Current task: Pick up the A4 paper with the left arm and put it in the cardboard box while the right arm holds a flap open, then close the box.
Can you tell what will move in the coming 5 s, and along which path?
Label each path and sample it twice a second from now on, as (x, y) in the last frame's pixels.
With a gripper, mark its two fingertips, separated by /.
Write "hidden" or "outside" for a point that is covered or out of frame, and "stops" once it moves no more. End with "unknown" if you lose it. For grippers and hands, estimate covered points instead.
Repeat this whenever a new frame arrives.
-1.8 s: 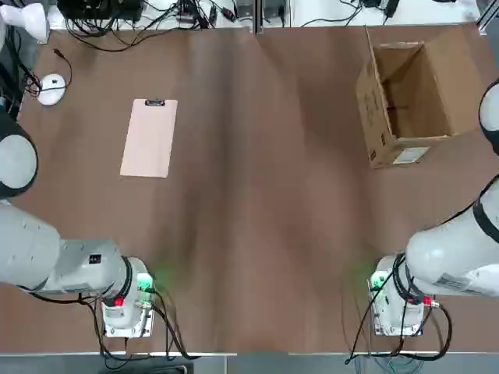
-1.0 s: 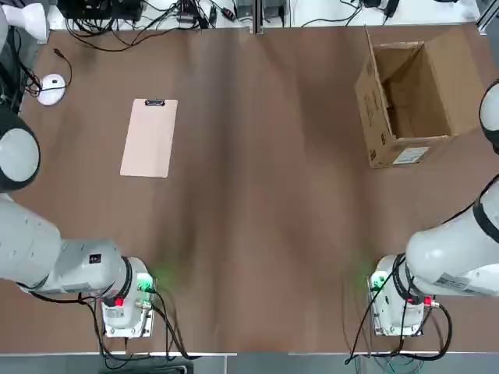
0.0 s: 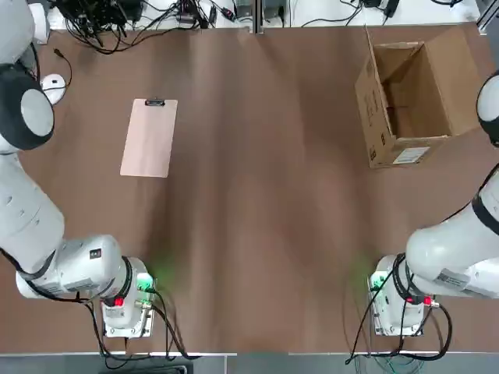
left gripper: (101, 36)/(108, 30) (118, 52)/(125, 43) (134, 68)/(141, 57) (150, 87)/(157, 72) (155, 102)/(162, 85) (153, 111)/(161, 96) (152, 115)/(161, 101) (152, 112)/(160, 103) (153, 108)/(158, 103) stops
right gripper: outside outside (409, 0)/(416, 7) (411, 2)/(418, 16) (414, 11)/(420, 32) (418, 20)/(425, 43) (416, 27)/(424, 49) (413, 34)/(419, 54) (412, 39)/(417, 53) (414, 44)/(416, 50) (413, 45)/(415, 48)

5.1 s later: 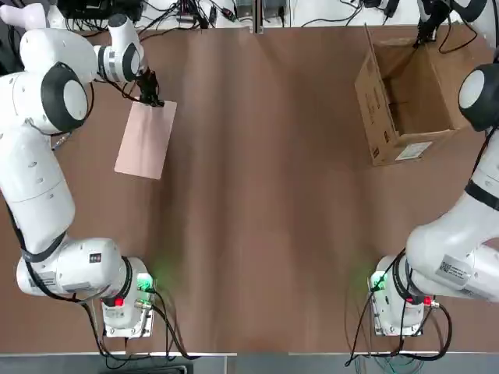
pink clipboard with A4 paper: (146, 138) (146, 137) (144, 132) (139, 124) (133, 119) (126, 105) (119, 87) (111, 81) (105, 76) (106, 74) (118, 73)
brown cardboard box: (412, 100) (407, 101) (397, 100) (378, 98) (350, 96) (310, 100) (288, 104) (283, 109) (279, 112) stops
left gripper: (154, 107)/(157, 104) (154, 106)/(157, 103) (151, 100)/(155, 97) (146, 90)/(150, 87) (143, 84)/(147, 81) (138, 69)/(142, 66) (132, 49)/(136, 46) (124, 42)/(128, 39) (120, 36)/(124, 33) (123, 34)/(127, 31) (135, 32)/(139, 29)
right gripper: (413, 45)/(415, 48) (409, 48)/(411, 50) (403, 48)/(405, 50) (387, 45)/(389, 48) (362, 47)/(364, 49) (331, 51)/(333, 54) (308, 53)/(310, 56) (304, 59)/(306, 62) (302, 64)/(304, 67) stops

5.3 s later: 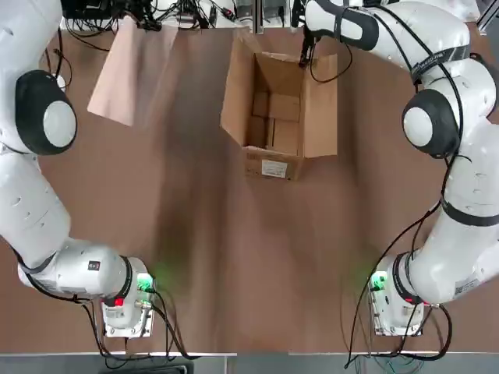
pink clipboard with A4 paper: (132, 71) (156, 72) (173, 76) (192, 76) (210, 79) (222, 85) (233, 88) (245, 90) (250, 85) (256, 82) (260, 80)
left gripper: (149, 30)/(153, 27) (168, 29)/(172, 26) (183, 30)/(187, 27) (201, 30)/(205, 26) (216, 31)/(220, 28) (226, 38)/(230, 35) (236, 41)/(240, 38) (246, 42)/(250, 39) (251, 38)/(254, 35) (256, 35)/(260, 32) (258, 34)/(262, 31)
right gripper: (299, 65)/(302, 68) (299, 62)/(303, 66) (301, 44)/(309, 55) (324, 9)/(332, 25) outside outside outside outside outside outside outside

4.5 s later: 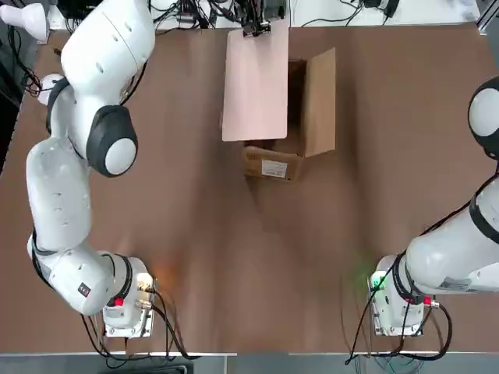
pink clipboard with A4 paper: (256, 82) (260, 80) (264, 79) (266, 77) (269, 75) (270, 78) (270, 81) (271, 85) (272, 87) (272, 91) (273, 96)
left gripper: (256, 35)/(260, 32) (258, 34)/(262, 31) (261, 33)/(265, 30) (263, 31)/(267, 27) (265, 28)/(269, 25) (266, 31)/(270, 28) (267, 36)/(271, 32) (269, 40)/(273, 37) (269, 42)/(273, 39) (269, 47)/(273, 44) (271, 54)/(274, 51)

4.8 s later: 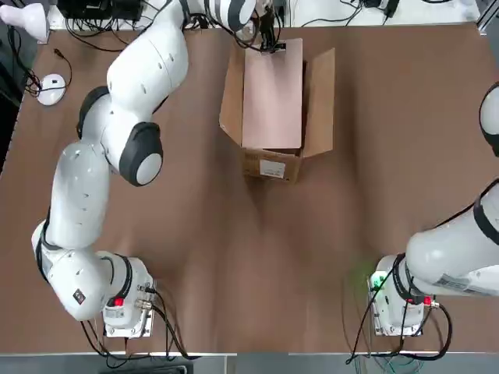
pink clipboard with A4 paper: (273, 95) (273, 98) (272, 100) (271, 102) (271, 105) (272, 109) (273, 113) (272, 117) (270, 125) (269, 128) (269, 131)
left gripper: (271, 52)/(274, 49) (271, 56)/(274, 53) (271, 59)/(274, 56) (270, 62)/(274, 59) (269, 66)/(273, 63) (270, 71)/(274, 68) (270, 76)/(274, 72) (269, 79)/(273, 75) (266, 79)/(271, 70) (262, 75)/(266, 65) (257, 72)/(261, 61)

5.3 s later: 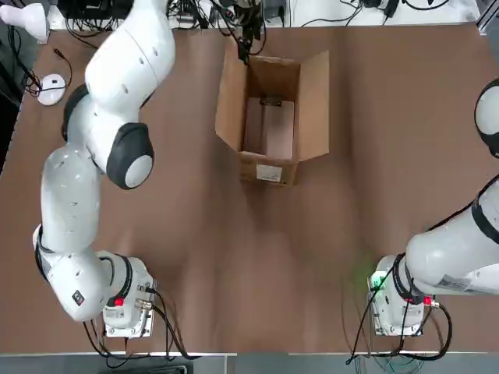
left gripper: (246, 66)/(249, 55) (205, 48)/(211, 35) (136, 21)/(143, 12) (148, 52)/(159, 44) (164, 79)/(177, 72) (192, 91)/(198, 90) (214, 87)/(219, 84) (235, 83)/(240, 80) (244, 87)/(249, 85) (251, 91)/(255, 89) (254, 94)/(258, 92)
right gripper: outside (405, 0)/(417, 9) (375, 21)/(391, 40) (362, 48)/(375, 64) (349, 73)/(357, 86) (338, 89)/(340, 94) (331, 106)/(334, 110) (327, 101)/(331, 104) (319, 96)/(322, 99) (307, 92)/(309, 96) (293, 91)/(296, 95)

